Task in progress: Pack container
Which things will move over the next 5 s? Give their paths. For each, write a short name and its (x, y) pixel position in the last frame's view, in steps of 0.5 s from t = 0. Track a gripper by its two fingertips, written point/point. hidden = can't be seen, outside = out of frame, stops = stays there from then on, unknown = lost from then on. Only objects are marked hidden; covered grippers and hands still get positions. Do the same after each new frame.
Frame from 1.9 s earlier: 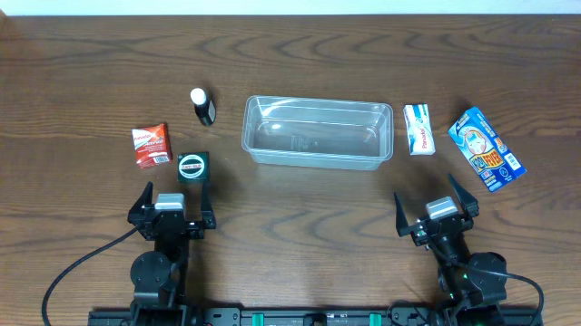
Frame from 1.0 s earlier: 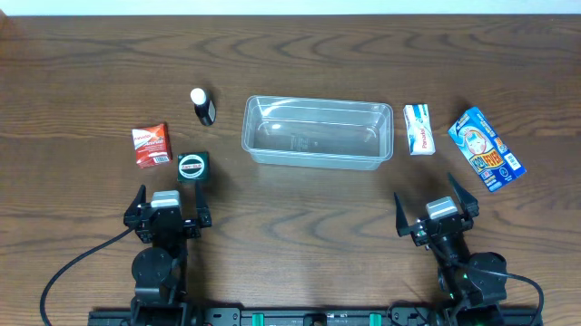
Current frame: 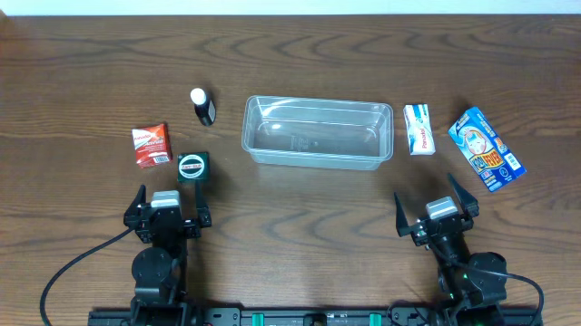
robot's left gripper: (145, 187)/(194, 184) (144, 187)/(194, 184) (144, 187)/(193, 183) (144, 187)/(193, 183) (144, 187)/(193, 183) (143, 186)/(193, 182) (131, 164)/(188, 161) (134, 82)/(192, 88) (163, 82)/(210, 88) (173, 92)/(216, 94) (183, 94)/(212, 94)

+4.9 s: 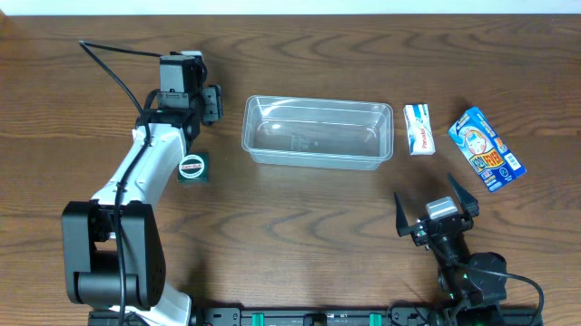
small dark bottle with white cap: hidden hidden hidden hidden hidden (212, 101) (233, 105) hidden hidden hidden hidden
robot's left gripper: (183, 94)/(212, 94) (183, 94)/(210, 94) (188, 93)/(206, 93) (190, 92)/(203, 92) (186, 85)/(200, 85) (175, 84)/(188, 82) (216, 87)/(229, 86) (243, 90)/(255, 90) (249, 95)/(261, 95) (250, 100)/(261, 100) (248, 101)/(259, 100)

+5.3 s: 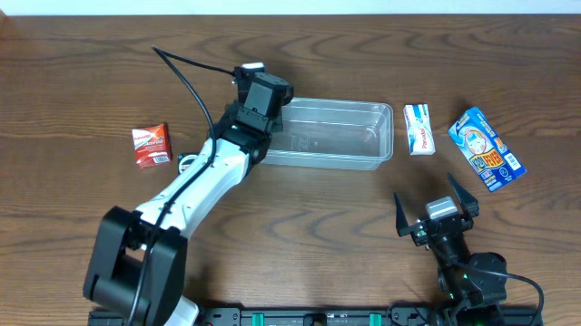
robot's left gripper: (248, 104)/(259, 103) (246, 111)/(258, 111) (238, 114)/(262, 112) (230, 107)/(259, 105) (140, 114)/(184, 98) (130, 116)/(174, 98) stops
robot's right gripper: (398, 193)/(446, 176) (398, 193)/(446, 176) (398, 193)/(446, 176) (398, 193)/(446, 176) (398, 193)/(446, 176) (398, 193)/(446, 176) (400, 192)/(448, 175) (446, 173)/(503, 169) (481, 119)/(533, 115) (480, 122)/(525, 113) (482, 139)/(515, 128)

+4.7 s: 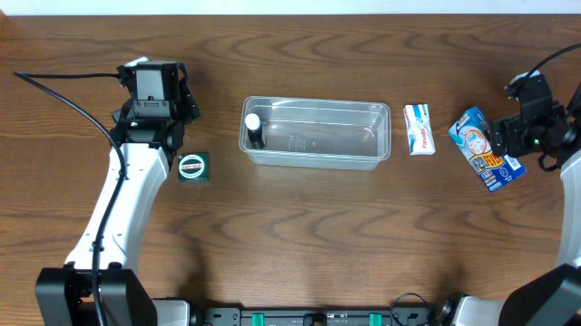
blue Kool Fever box: (487, 149) (487, 149) (487, 149) (486, 150) (465, 139) (448, 104) (406, 82) (349, 100) (344, 114) (340, 129) (338, 142)
robot's right gripper: (485, 129)/(523, 117) (480, 145)/(505, 138) (485, 146)/(500, 142) (487, 145)/(496, 142) (474, 139)/(479, 137) (447, 94)/(448, 93) (411, 65)/(412, 64) (347, 93)/(347, 92) (338, 114)/(339, 113) (340, 121)/(340, 121) (340, 138)/(340, 138)

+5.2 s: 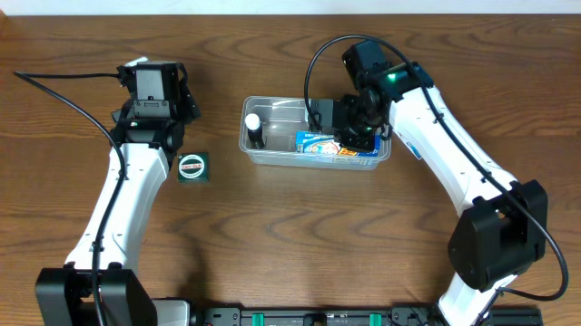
robot's right gripper: (338, 139)/(338, 139) (338, 149)/(338, 149) (339, 151)/(339, 150) (338, 156)/(339, 145) (339, 151)/(340, 138) (337, 139)/(339, 125) (339, 120)/(345, 106) (379, 95)/(397, 86) (421, 116)/(451, 106) (412, 139)/(436, 117) (414, 141)/(438, 120)

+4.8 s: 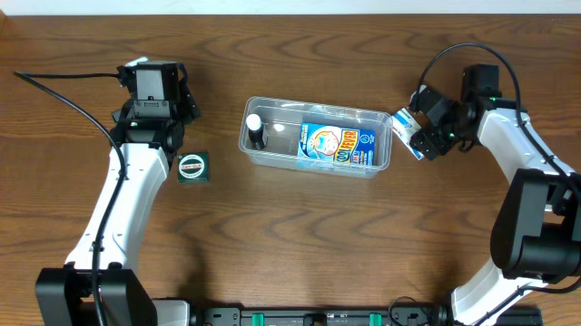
white Panadol box: (414, 134) (414, 134) (414, 134) (413, 133) (418, 129) (379, 114) (348, 110) (340, 136) (346, 142) (351, 143) (352, 139)
robot's right gripper: (414, 144)/(436, 123) (410, 141)/(437, 116) (404, 142)/(430, 118) (407, 139)/(423, 125) (416, 131)/(427, 122) (407, 93)/(420, 80) (340, 128)/(347, 114) (336, 146)/(341, 129) (344, 152)/(347, 135) (351, 153)/(358, 124) (340, 136)/(352, 107)

